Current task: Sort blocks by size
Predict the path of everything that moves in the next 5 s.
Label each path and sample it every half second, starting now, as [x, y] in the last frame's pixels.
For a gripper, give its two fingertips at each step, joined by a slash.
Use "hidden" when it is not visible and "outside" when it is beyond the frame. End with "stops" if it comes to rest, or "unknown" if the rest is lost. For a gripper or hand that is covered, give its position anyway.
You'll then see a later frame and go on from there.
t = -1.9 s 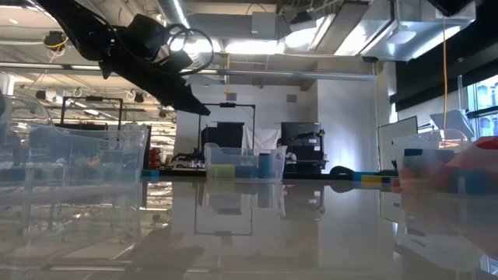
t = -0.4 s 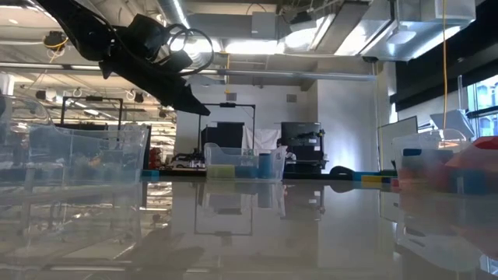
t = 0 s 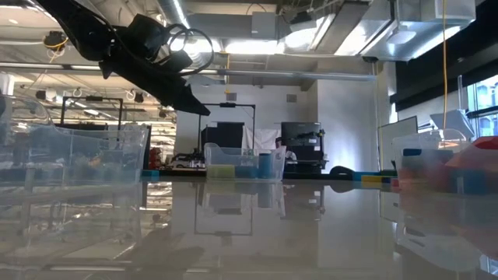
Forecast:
red block: hidden hidden [407, 116] [349, 120] [292, 124] [270, 141] [270, 163] [271, 172] stops
robot's right gripper: outside outside [396, 114]/[405, 120] [296, 107]/[305, 108] [266, 114]/[274, 115] [261, 137]/[269, 138] [257, 141]/[272, 142] [275, 89]/[287, 95] [336, 28]/[344, 64] outside outside

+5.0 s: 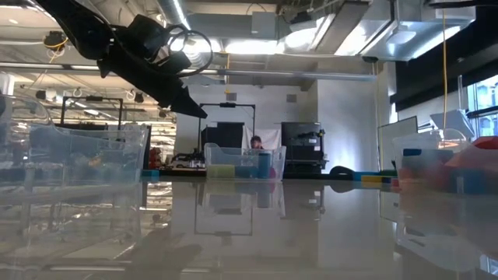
yellow cylinder block: hidden hidden hidden hidden hidden hidden hidden hidden [472, 156] [363, 131] [297, 121]
robot's right gripper: outside outside outside outside outside outside outside outside outside [341, 135]/[352, 142] [287, 126]/[296, 129]

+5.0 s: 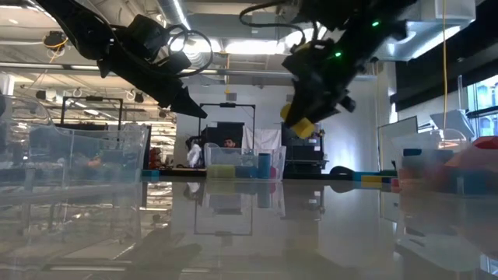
yellow cylinder block: [297, 121] [278, 107] [275, 135] [271, 166] [269, 172] stops
robot's left gripper: [204, 114]/[206, 116] [204, 114]/[206, 116] [204, 114]/[206, 116] [204, 114]/[206, 116] [204, 114]/[206, 116] [204, 114]/[206, 116] [204, 114]/[206, 116] [204, 114]/[206, 116] [206, 110]/[209, 111] [209, 102]/[213, 102] [209, 102]/[213, 102]
robot's right gripper: [287, 126]/[296, 129] [268, 110]/[277, 112] [266, 137]/[274, 139] [263, 138]/[275, 142] [267, 102]/[279, 110] [309, 87]/[318, 105] [375, 71]/[394, 102] outside outside outside outside

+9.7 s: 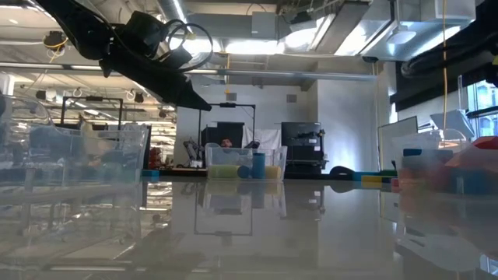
dark green cylinder block: hidden hidden hidden hidden hidden [440, 123] [359, 123] [316, 119] [273, 114] [259, 130] [252, 150]
robot's left gripper: [208, 107]/[211, 108] [208, 107]/[211, 108] [207, 107]/[211, 108] [207, 107]/[211, 108] [207, 107]/[211, 108] [207, 107]/[211, 108] [207, 108]/[210, 109] [205, 109]/[208, 110] [201, 98]/[204, 98] [206, 98]/[207, 97] [206, 100]/[207, 98]
robot's right gripper: outside outside outside outside outside [418, 114]/[424, 114] [335, 117]/[341, 117] [279, 112]/[284, 112] [262, 105]/[268, 105] [247, 125]/[254, 125] [244, 128]/[255, 128]

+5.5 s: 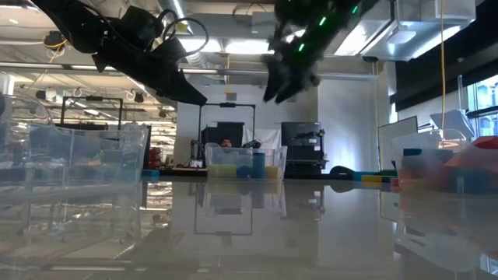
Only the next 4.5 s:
lime green rectangular block: hidden hidden hidden hidden hidden hidden hidden hidden [441, 95] [408, 83]
robot's right gripper: [265, 101]/[276, 103] [298, 60]/[306, 71] [364, 40]/[377, 61] [470, 60]/[480, 76] outside outside outside outside [420, 79]/[422, 82] [398, 96]/[401, 95]

